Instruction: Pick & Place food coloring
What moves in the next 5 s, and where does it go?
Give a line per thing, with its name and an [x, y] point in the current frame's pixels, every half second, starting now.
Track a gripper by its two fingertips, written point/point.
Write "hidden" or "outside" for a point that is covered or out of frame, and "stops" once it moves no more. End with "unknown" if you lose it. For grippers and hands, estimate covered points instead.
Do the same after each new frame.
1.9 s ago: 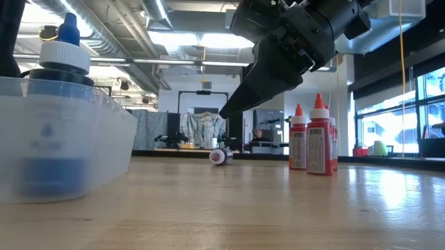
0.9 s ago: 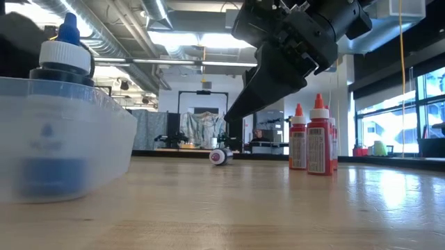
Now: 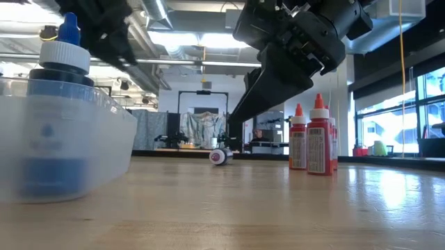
robot's left gripper: [127, 69]/[137, 64] [109, 96]/[120, 92] [101, 122]/[112, 123] [92, 140]/[102, 143] [94, 145]/[100, 147] [97, 141]/[99, 142] [108, 91]/[108, 89] [67, 62]/[65, 58] [21, 109]/[19, 108] [41, 120]/[39, 118] [48, 123]/[46, 121]

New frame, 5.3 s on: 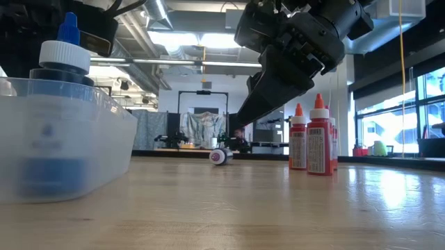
red food coloring bottle: [319, 140] [319, 140] [319, 140] [319, 140] [319, 140] [319, 140] [319, 140] [319, 139] [303, 125] [230, 53] [161, 8]
robot's left gripper: [48, 123]/[46, 121] [42, 124]/[38, 120] [103, 83]/[99, 82] [117, 84]/[117, 85] [122, 77]/[119, 73] [124, 80]/[124, 75] stops
robot's right gripper: [237, 122]/[232, 128] [237, 122]/[232, 128] [237, 122]/[232, 128] [251, 119]/[246, 119] [280, 94]/[273, 94] [308, 73]/[307, 77] [309, 101]/[314, 102] [316, 125]/[321, 125] [315, 122]/[317, 122] [238, 4]/[238, 19] outside

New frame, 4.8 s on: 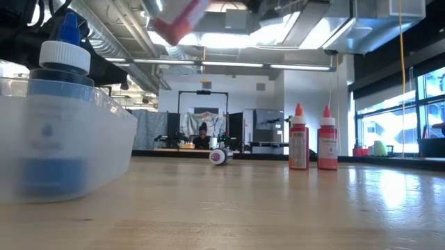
red food coloring bottle: [186, 10] [138, 18] [117, 39] [111, 59] [101, 77] [87, 93] [73, 108] [67, 115] stops
robot's right gripper: outside outside [130, 9]/[133, 24] [127, 36]/[130, 48] [117, 33]/[119, 46] [117, 75]/[119, 84] [118, 74]/[120, 86] [175, 19]/[169, 37] [188, 77]/[186, 83] [247, 88]/[248, 89] [280, 86]/[283, 89]

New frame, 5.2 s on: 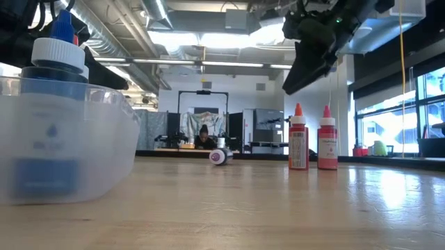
pink food coloring bottle: [327, 142] [327, 142] [327, 142] [329, 142] [330, 133] [282, 79] [211, 38] [189, 75] [200, 130] [197, 133] [197, 133]
robot's right gripper: [283, 90]/[286, 93] [301, 105]/[307, 107] [315, 118]/[325, 118] [322, 130]/[328, 128] [324, 118]/[328, 118] [286, 66]/[291, 67] [216, 16]/[220, 21] [195, 55]/[196, 60] [200, 105]/[198, 110] [206, 83]/[203, 92] [239, 42]/[232, 51]

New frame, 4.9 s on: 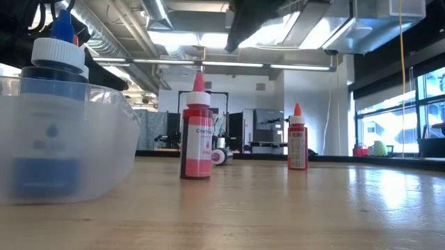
pink food coloring bottle: [197, 133] [197, 133] [197, 133] [197, 133] [196, 133] [196, 133] [195, 133] [195, 133] [195, 133] [196, 133] [194, 121]
robot's left gripper: [125, 87]/[125, 84] [123, 86]/[121, 82] [141, 30]/[137, 24] [191, 28]/[186, 19] [207, 86]/[202, 80] [208, 84]/[204, 78] [209, 83]/[205, 77] [210, 89]/[206, 78] [201, 98]/[194, 84] [201, 113]/[196, 106] [203, 111]/[199, 108]
robot's right gripper: [234, 41]/[228, 50] [280, 46]/[267, 58] [297, 76]/[287, 83] [295, 75]/[286, 83] [296, 76]/[287, 84] stops

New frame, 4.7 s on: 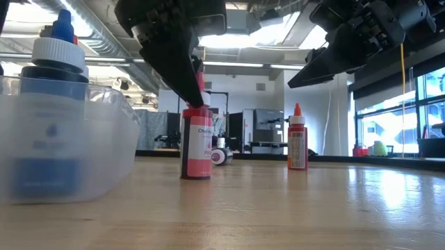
pink food coloring bottle: [197, 133] [193, 114] [114, 14] [42, 14] [8, 57] [16, 86] [33, 108] [19, 113] stops
blue food coloring bottle: [52, 117] [52, 117] [52, 117] [52, 117] [52, 117] [62, 117] [92, 117] [88, 117] stops
robot's left gripper: [202, 113]/[198, 108] [198, 98]/[194, 94] [128, 3]/outside outside [25, 23]/[15, 5] [42, 58]/[36, 45] [62, 72]/[56, 57] [60, 73]/[52, 57] [89, 15]/outside outside [127, 53]/[133, 53]
robot's right gripper: [297, 79]/[288, 86] [298, 79]/[288, 86] [298, 80]/[288, 87] [298, 80]/[288, 86] [298, 79]/[288, 86] [298, 80]/[288, 86] [298, 80]/[288, 86] [298, 80]/[288, 86] [290, 65]/[281, 74] [277, 73]/[278, 76] [288, 102]/[290, 104]

